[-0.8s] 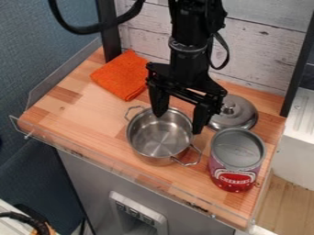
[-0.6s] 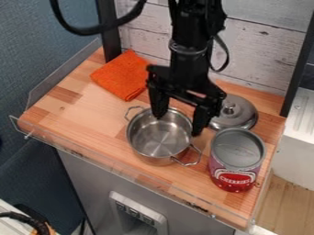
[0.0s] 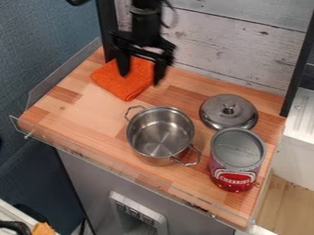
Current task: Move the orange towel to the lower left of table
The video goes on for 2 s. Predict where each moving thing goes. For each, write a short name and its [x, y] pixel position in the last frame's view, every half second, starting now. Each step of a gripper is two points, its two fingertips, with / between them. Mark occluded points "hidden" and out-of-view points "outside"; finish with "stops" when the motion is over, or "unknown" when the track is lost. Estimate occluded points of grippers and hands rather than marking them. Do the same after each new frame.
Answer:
orange towel: [127, 75] [127, 75] [128, 74] [119, 89] [97, 114]
black robot gripper: [124, 76]/[156, 85] [106, 67]/[134, 75] [109, 71]/[134, 79] [99, 86]/[123, 95] [74, 113]/[100, 121]

